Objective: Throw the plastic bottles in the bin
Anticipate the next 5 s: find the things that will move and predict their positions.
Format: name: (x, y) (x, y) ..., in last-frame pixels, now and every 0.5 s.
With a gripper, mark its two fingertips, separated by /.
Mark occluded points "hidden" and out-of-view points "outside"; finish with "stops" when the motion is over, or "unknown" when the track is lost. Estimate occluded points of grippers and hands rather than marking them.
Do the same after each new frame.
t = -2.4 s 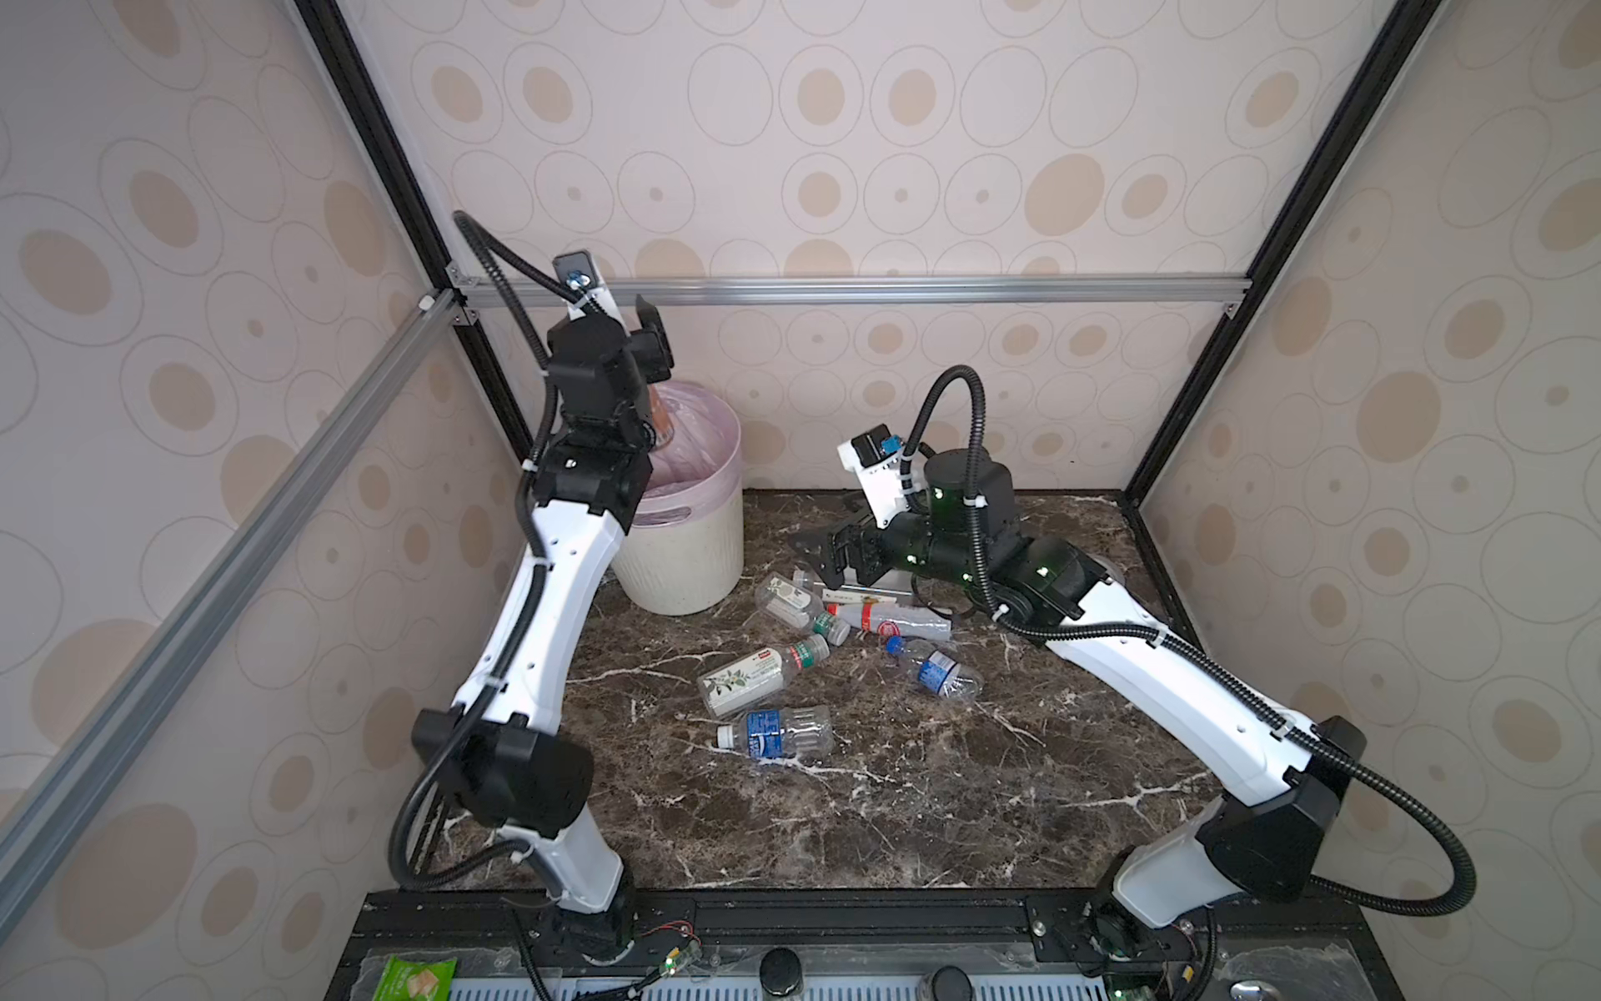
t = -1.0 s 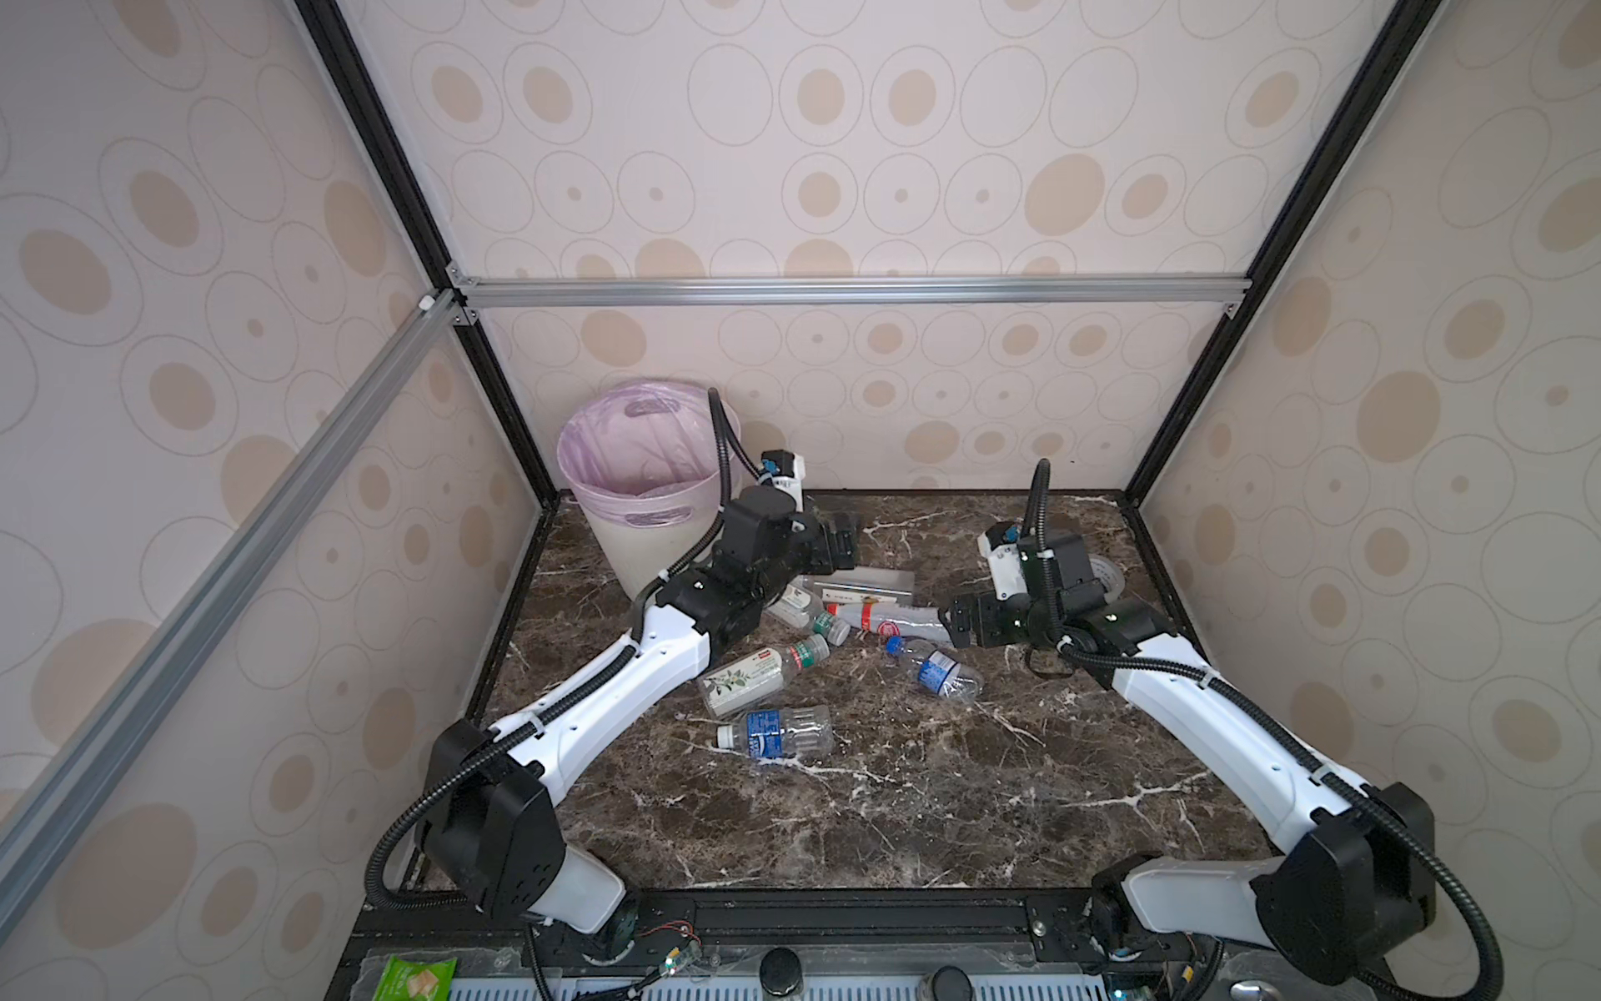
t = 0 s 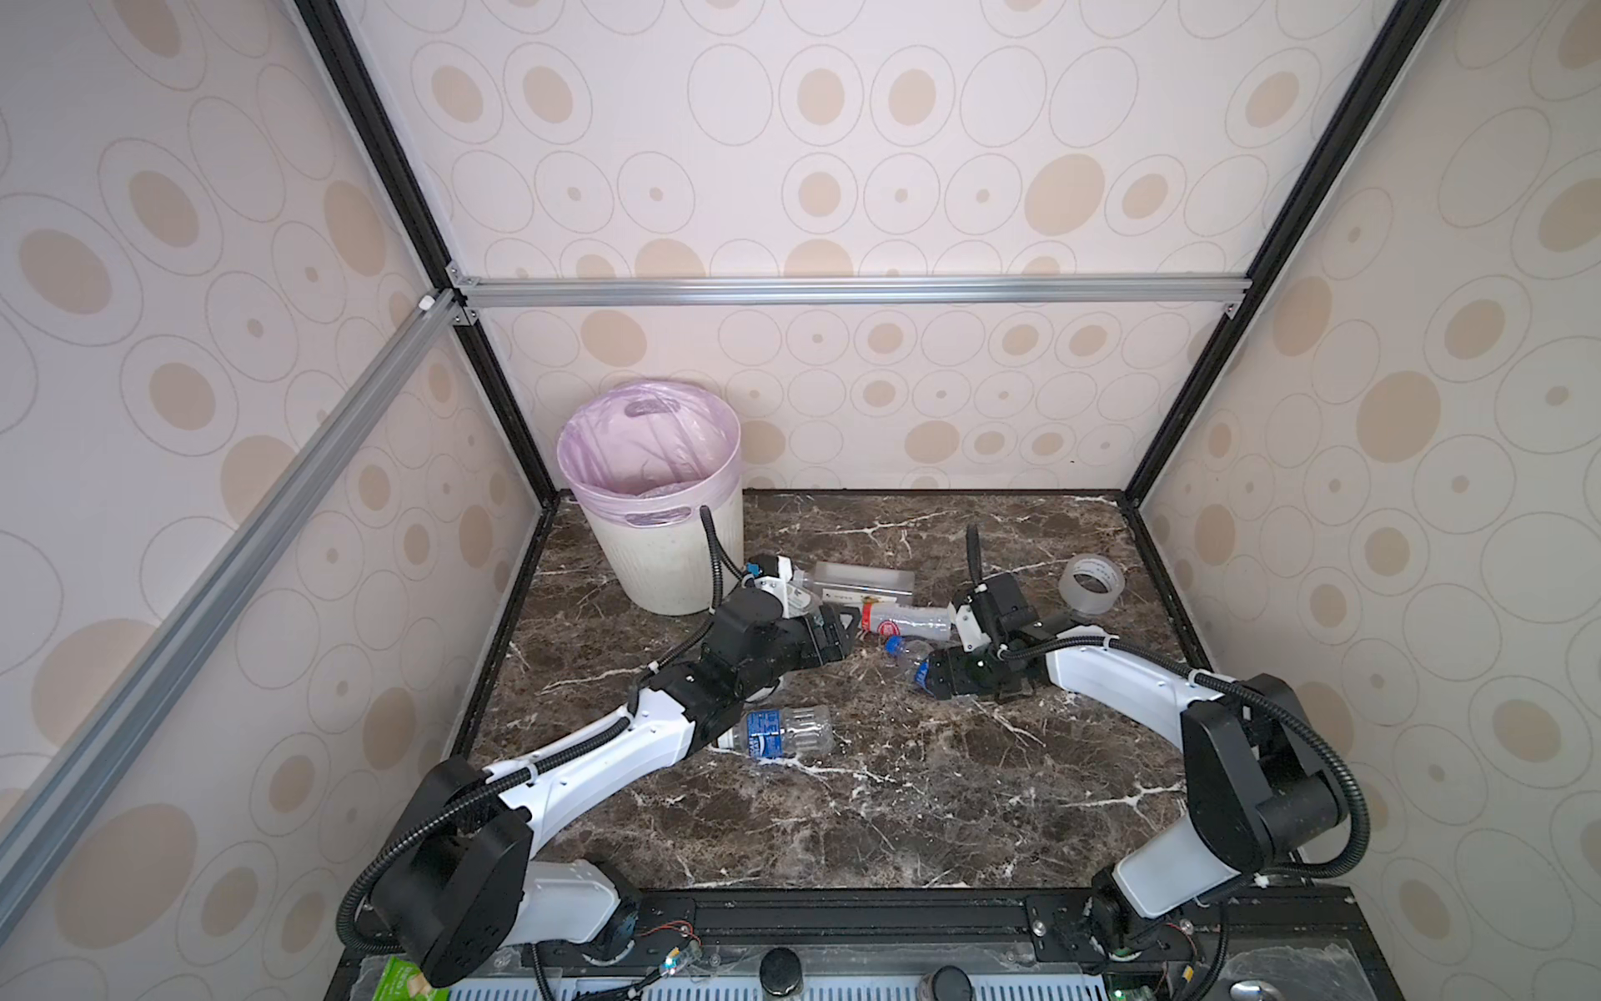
blue-cap water bottle: (938, 671) (933, 671) (928, 671) (912, 640) (895, 633) (882, 636) (877, 634) (863, 601) (818, 506) (723, 399) (651, 402)
robot's left gripper: (805, 624)/(858, 614) (807, 624)/(860, 613) (813, 628)/(863, 616) (835, 623)/(878, 606) (850, 601)/(886, 585) (852, 595)/(877, 583) (858, 585)/(871, 578) (837, 566)/(852, 560) (789, 438)/(808, 433) (662, 293)/(690, 287) (580, 305)/(607, 297)
robot's right gripper: (926, 680)/(972, 676) (922, 688)/(957, 683) (915, 691)/(947, 685) (900, 662)/(930, 655) (880, 664)/(908, 656) (869, 660)/(896, 651) (863, 662)/(895, 651) (864, 651)/(910, 634) (857, 572)/(911, 549) (832, 500)/(888, 473) (816, 505)/(870, 479)

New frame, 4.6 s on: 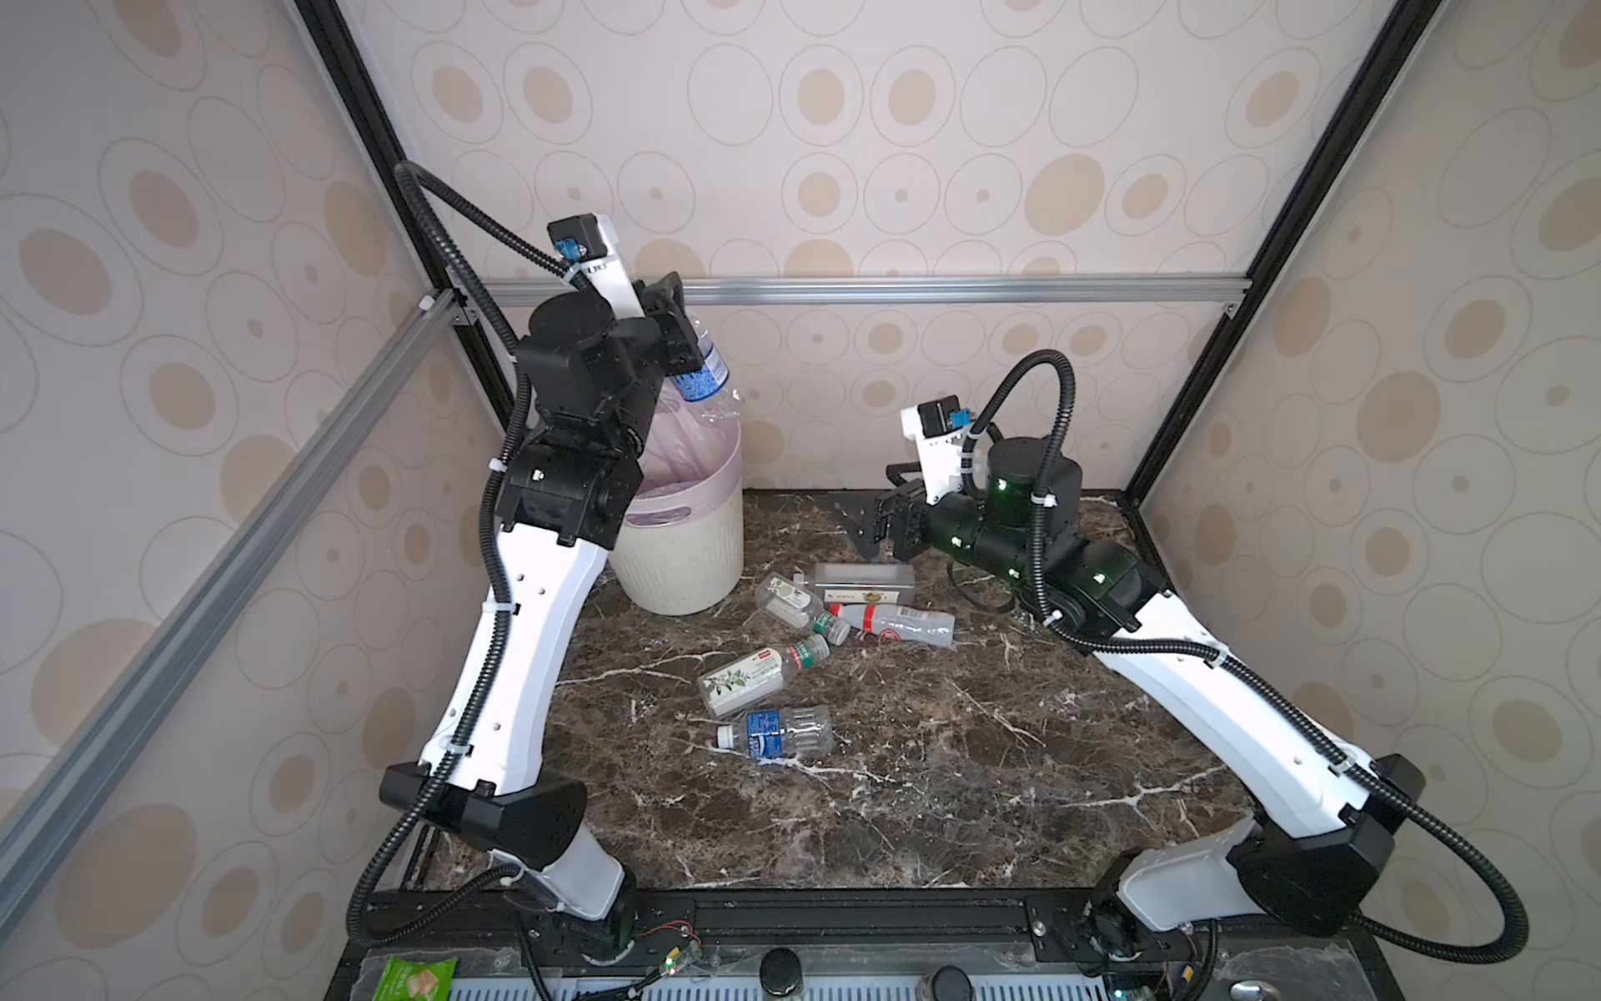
blue-cap water bottle: (703, 378) (638, 408) (653, 475) hidden (653, 478) stops
robot's left gripper: (641, 284)/(670, 278) (581, 329)/(613, 317) (633, 339)/(697, 315) (738, 440)/(798, 425) (790, 567)/(847, 560) (786, 629)/(838, 617) stops
robot's right gripper: (831, 498)/(887, 470) (816, 506)/(870, 479) (819, 509)/(874, 483) (858, 530)/(916, 509) (918, 587)/(974, 576) (912, 616)/(963, 597) (900, 630)/(944, 610) (896, 643)/(932, 625) (894, 674)/(928, 655) (900, 687)/(925, 674) (904, 672)/(929, 660)

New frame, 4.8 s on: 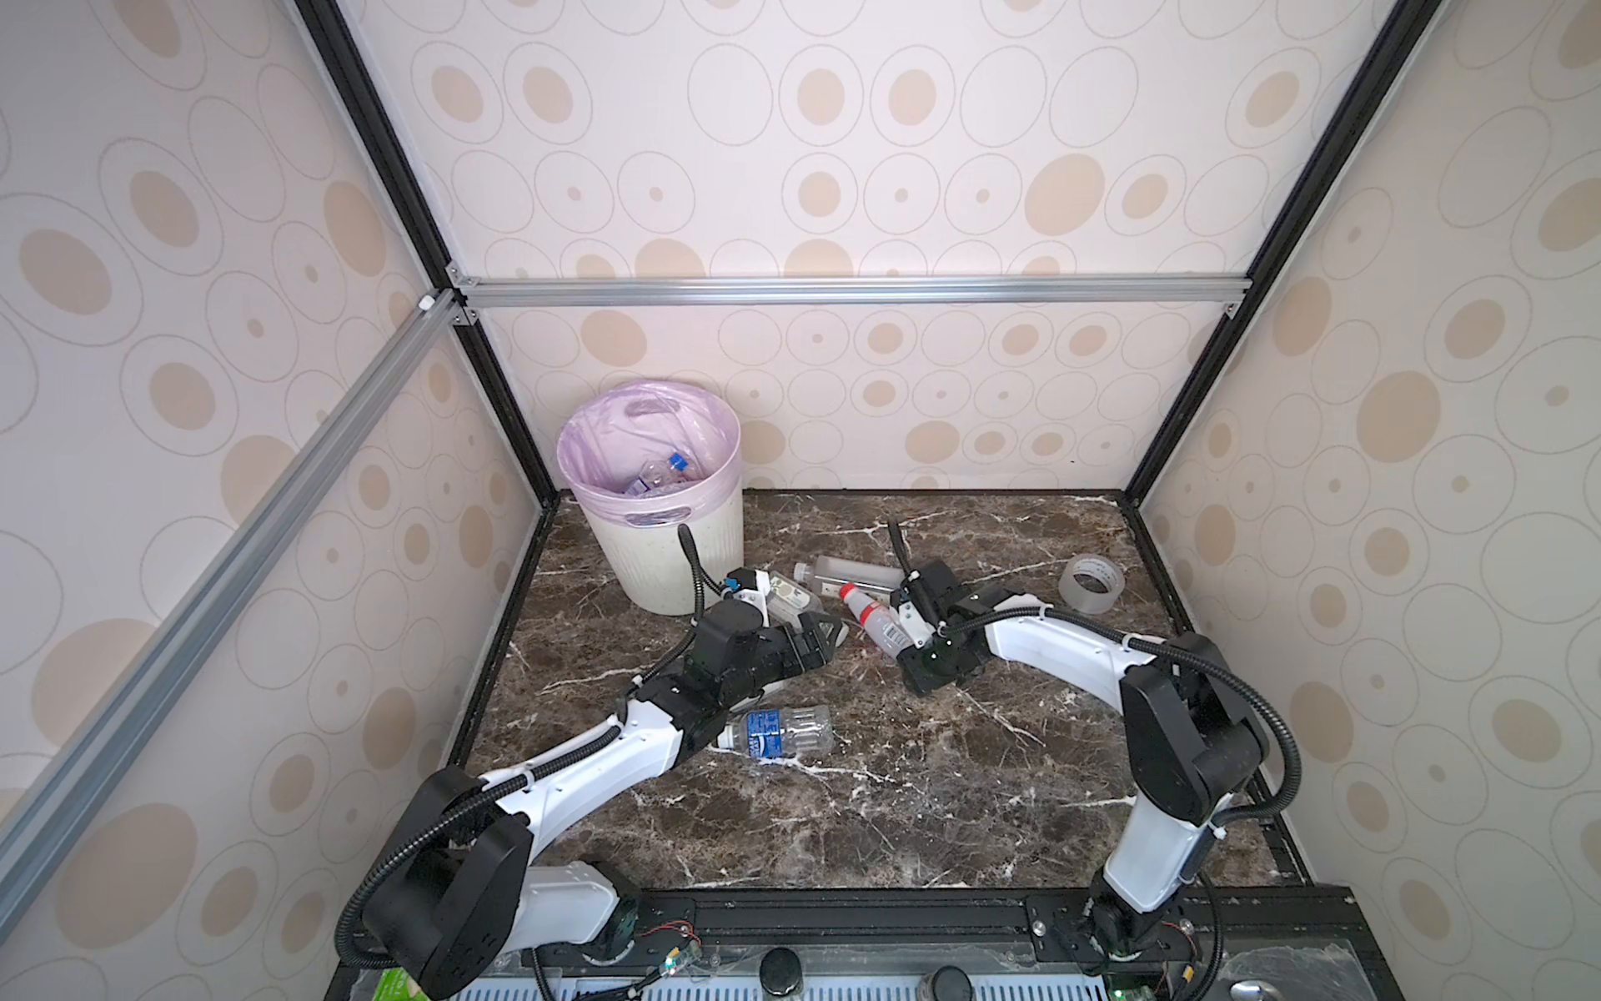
red-cap clear bottle: (886, 628) (884, 604) (877, 594) (865, 601) (863, 601) (858, 601) (851, 587) (817, 504) (740, 442) (689, 432) (667, 438)
robot's left gripper: (790, 640)/(839, 623) (809, 605)/(856, 587) (812, 568)/(852, 546) (814, 549)/(838, 534) (822, 541)/(835, 532) (822, 541)/(834, 532) (817, 529)/(831, 521) (787, 437)/(807, 431) (679, 347)/(702, 340) (580, 307)/(607, 299) (537, 267)/(566, 257)
robot's right gripper: (904, 681)/(929, 669) (899, 659)/(924, 647) (880, 648)/(905, 636) (865, 652)/(889, 640) (862, 653)/(887, 639) (860, 653)/(891, 636) (861, 646)/(903, 625) (851, 585)/(903, 558) (832, 528)/(880, 499) (819, 510)/(865, 479) (811, 522)/(856, 492)

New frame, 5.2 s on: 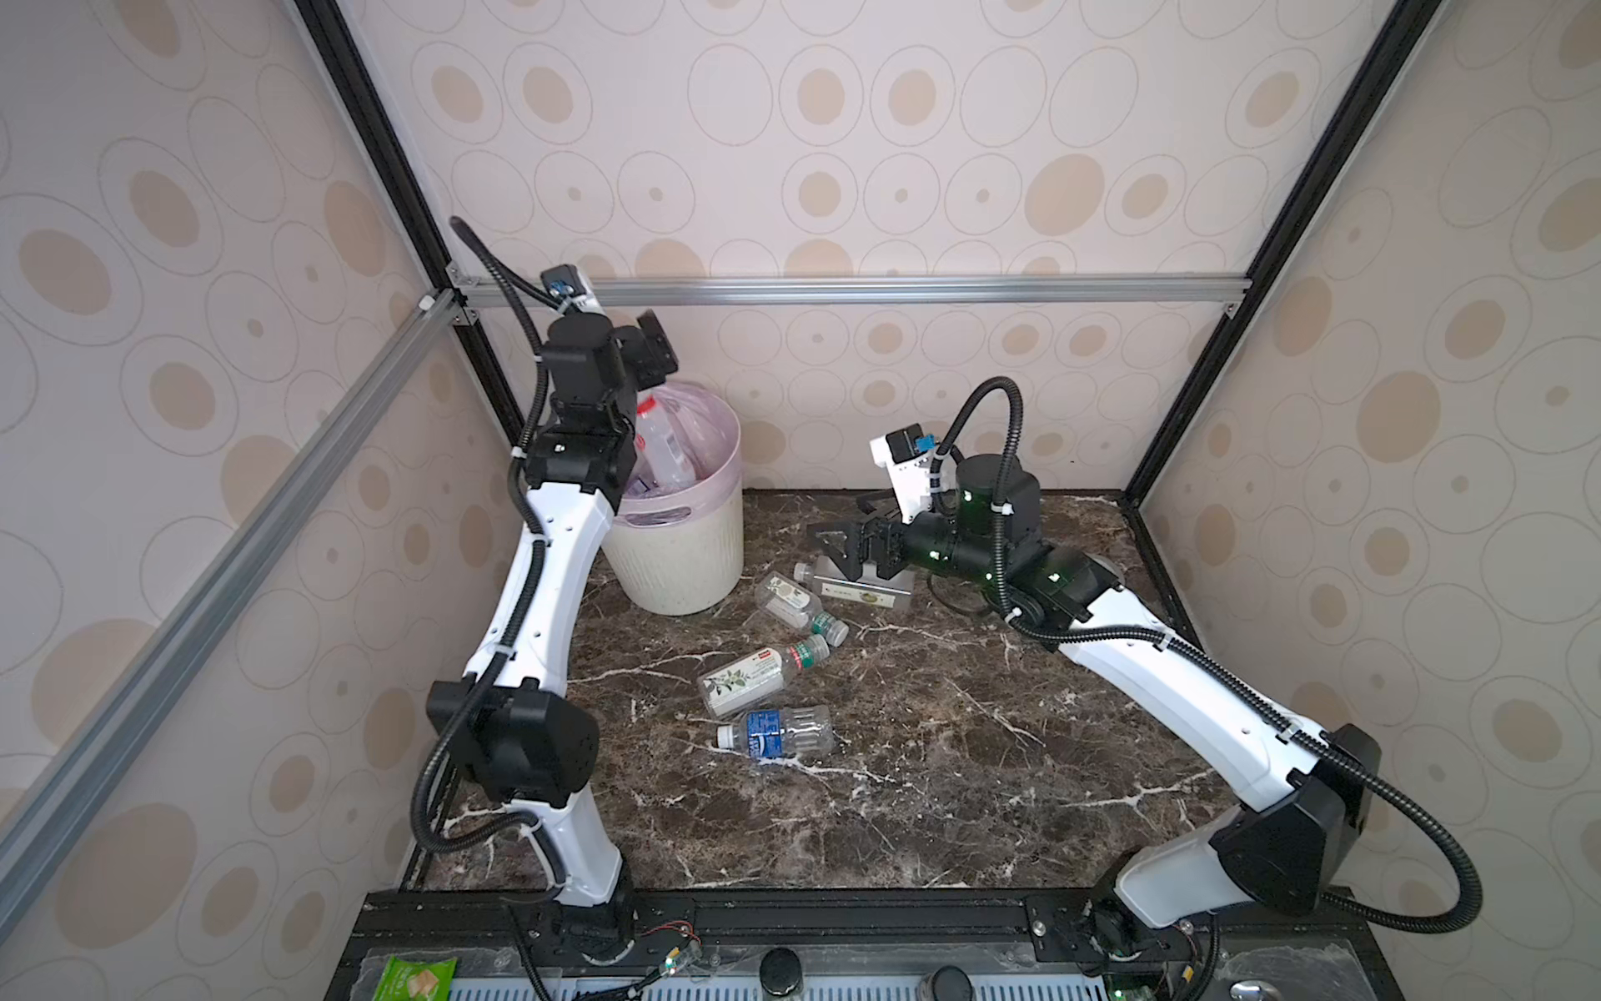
red-cap clear bottle: (658, 440) (660, 480) hidden (660, 480) stops
square clear bottle with yellow label: (858, 583) (858, 583) (858, 583) (858, 583) (858, 583) (864, 575) (884, 563) (902, 549) (894, 550) stops
robot's left gripper: (585, 335)/(651, 314) (642, 314)/(722, 297) (749, 466)/(815, 456) (760, 550)/(819, 536) (764, 573)/(819, 558) (764, 574)/(819, 559) (770, 576)/(824, 560) (807, 575)/(854, 556) (843, 558)/(882, 536) (859, 538)/(887, 520) (866, 535)/(887, 521)
robot's right gripper: (811, 530)/(856, 501) (817, 548)/(865, 520) (871, 534)/(923, 518) (861, 576)/(904, 550) (862, 586)/(898, 554) (872, 596)/(899, 573) (894, 606)/(919, 592) (906, 594)/(934, 584) (894, 608)/(921, 597) (878, 607)/(903, 595) (877, 610)/(908, 596)

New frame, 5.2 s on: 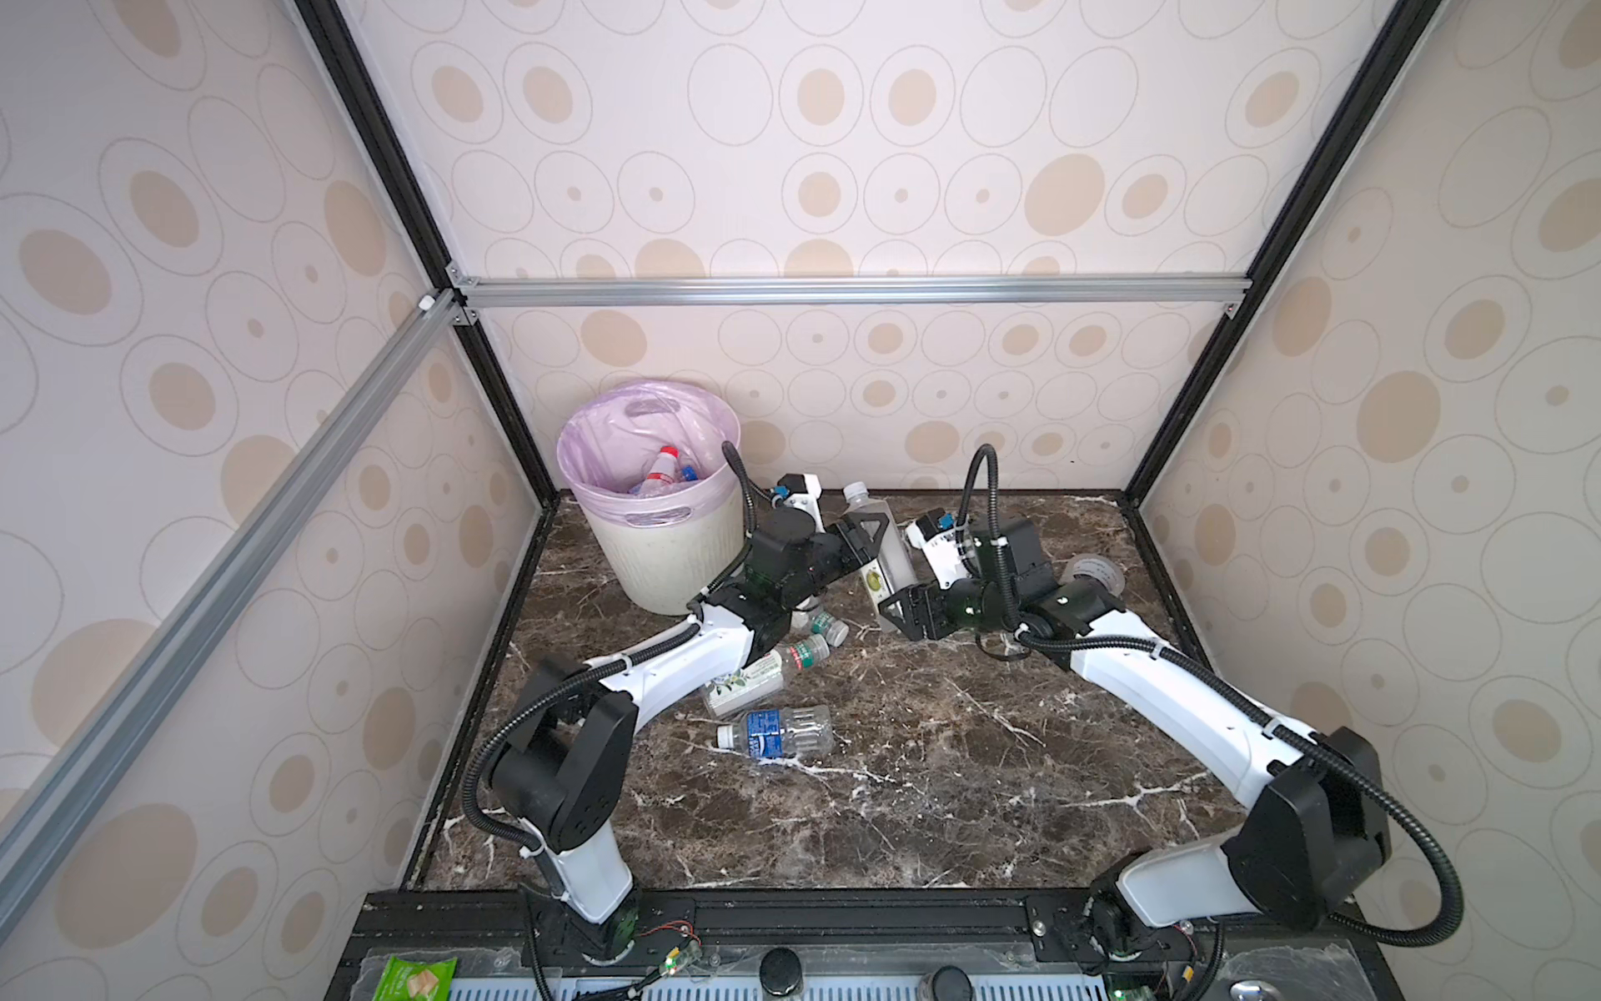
square clear bottle with yellow label: (881, 551) (848, 493) (725, 410) (639, 365) (635, 383) hidden hidden hidden hidden hidden hidden
robot's left gripper: (862, 531)/(885, 518) (821, 458)/(850, 447) (689, 374)/(723, 361) (579, 291)/(621, 276) (592, 341)/(648, 319) (641, 358)/(706, 337) (713, 483)/(770, 465) (726, 603)/(773, 580) (710, 649)/(748, 618) stops
robot's right gripper: (880, 606)/(914, 589) (883, 558)/(933, 534) (804, 524)/(852, 483) (770, 527)/(819, 480) (771, 522)/(821, 475) (772, 540)/(822, 496) (803, 586)/(853, 547) (827, 697)/(869, 657) (796, 741)/(831, 695) (775, 743)/(803, 702) (780, 743)/(801, 711)

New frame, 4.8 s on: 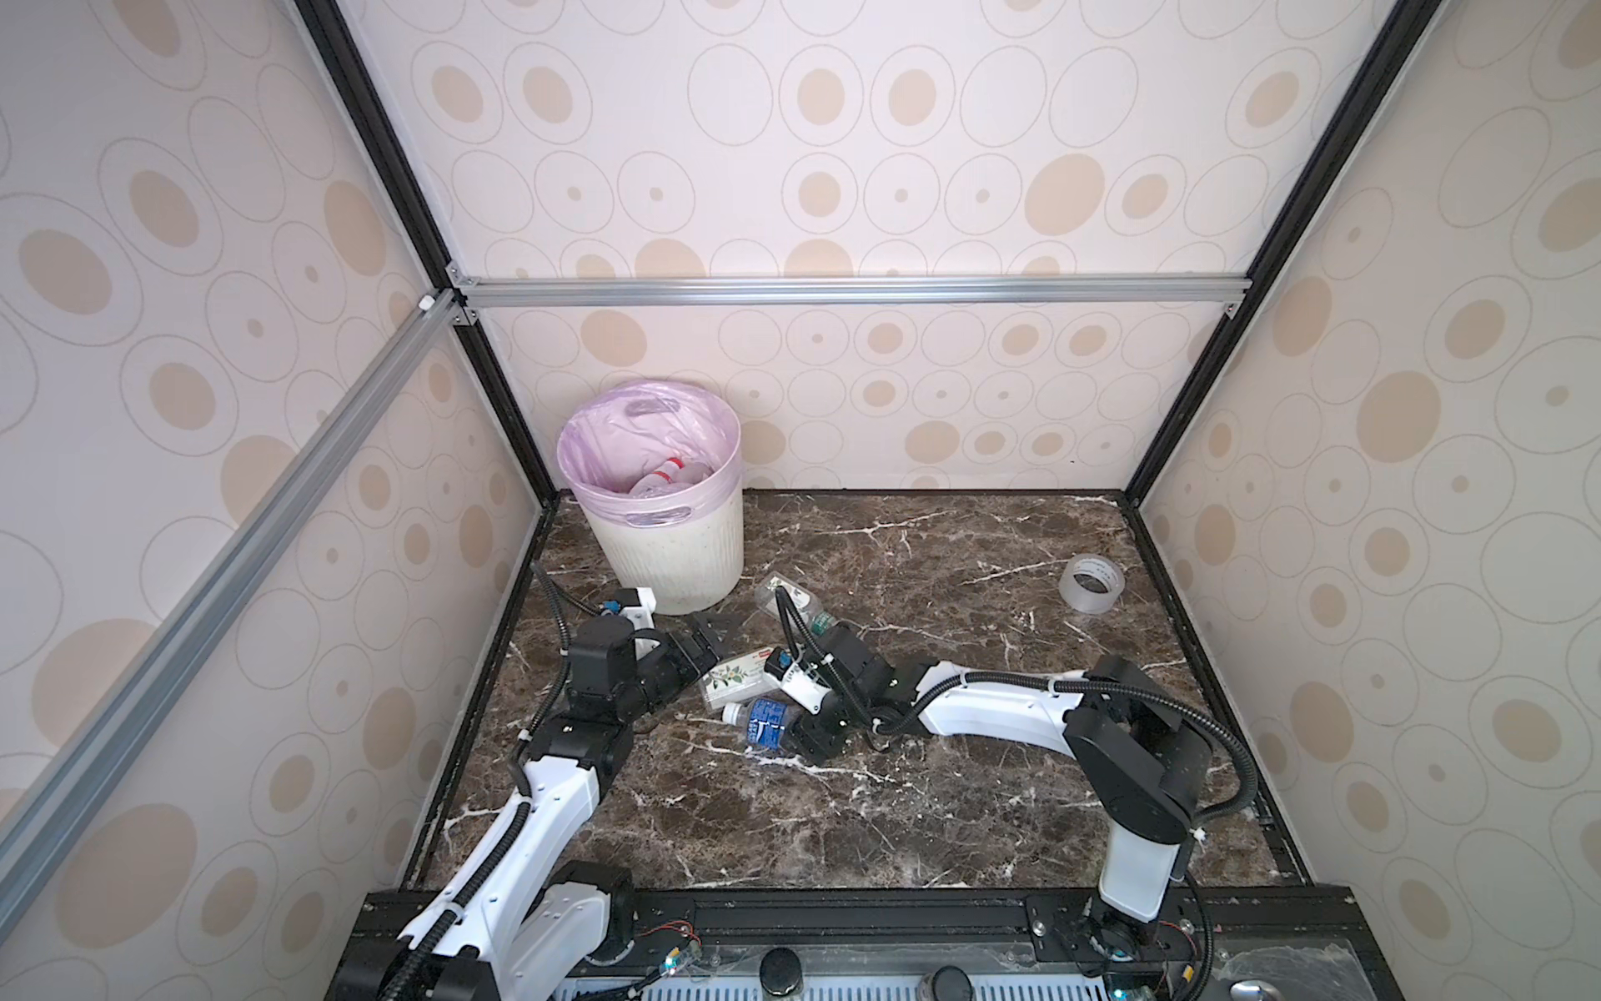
white-cap bottle with blue label: (780, 728) (798, 726) (858, 701) (896, 682) (883, 644) (886, 666) (884, 651) (883, 612) (879, 597) stops
robot's left gripper: (702, 652)/(736, 619) (702, 651)/(736, 618) (702, 652)/(736, 620) (741, 666)/(781, 638) (789, 623)/(827, 597) (806, 608)/(843, 581) (820, 614)/(857, 588) (833, 604)/(861, 572) (847, 576)/(868, 545) (853, 561)/(861, 546) (854, 558)/(861, 547)
robot's right gripper: (778, 743)/(800, 709) (799, 742)/(820, 711) (857, 716)/(881, 697) (898, 693)/(924, 682) (882, 653)/(908, 643) (883, 670)/(908, 660) (882, 651)/(907, 641) (879, 603)/(905, 595) stops

